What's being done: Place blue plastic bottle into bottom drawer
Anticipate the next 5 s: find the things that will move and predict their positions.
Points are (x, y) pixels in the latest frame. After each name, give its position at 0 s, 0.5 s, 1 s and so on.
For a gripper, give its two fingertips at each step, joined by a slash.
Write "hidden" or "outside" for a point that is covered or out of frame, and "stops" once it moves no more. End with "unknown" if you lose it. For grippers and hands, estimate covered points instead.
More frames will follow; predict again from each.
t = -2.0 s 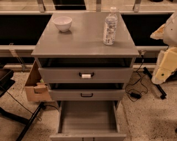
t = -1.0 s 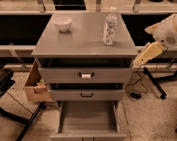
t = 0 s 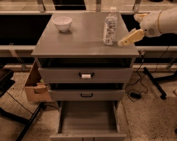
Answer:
clear plastic water bottle: (110, 28) (110, 28) (110, 28) (110, 28) (110, 28) (109, 27) (108, 27) (108, 24) (107, 18) (110, 21) (112, 38)
robot gripper with yellow fingers: (119, 44)/(135, 17) (118, 43)/(133, 17) (112, 41)/(128, 18) (108, 39)/(122, 19) (104, 36)/(115, 20) (102, 31)/(110, 21) (102, 29)/(108, 21) (101, 27)/(107, 18) (100, 23)/(107, 12) (102, 25)/(111, 14) (104, 41)/(113, 30)

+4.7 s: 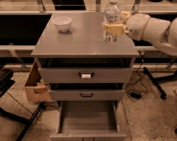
clear plastic water bottle: (111, 21) (112, 46) (112, 70) (112, 86) (109, 88) (97, 95) (88, 102) (85, 104) (82, 106) (78, 107) (76, 110)
robot gripper with yellow fingers: (103, 26)/(113, 14) (104, 49)/(113, 38) (105, 72)/(114, 62) (104, 88)/(113, 79) (102, 89)/(111, 81) (91, 98)/(98, 89) (84, 105)/(90, 95) (82, 108)/(87, 98) (78, 109)/(83, 100) (75, 111)/(79, 102) (71, 113)/(76, 105)

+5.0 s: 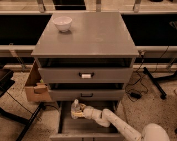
clear plastic water bottle: (76, 110) (73, 111) (71, 113) (68, 114) (66, 116) stops
robot gripper with yellow fingers: (71, 113)/(76, 105) (69, 115)/(73, 106) (67, 116)/(70, 107) (65, 117)/(68, 109) (62, 119)/(66, 110) (62, 119)/(66, 110) (62, 118)/(66, 110) (62, 122)/(68, 107) (62, 125)/(70, 105) (68, 126)/(76, 106) (75, 128)/(83, 107)

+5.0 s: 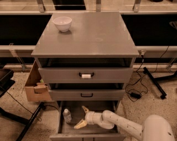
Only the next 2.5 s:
robot gripper with yellow fingers: (75, 128)/(83, 107) (78, 132)/(85, 110) (79, 132)/(86, 110) (81, 133)/(88, 109) (88, 135)/(95, 110) (93, 139)/(101, 112)

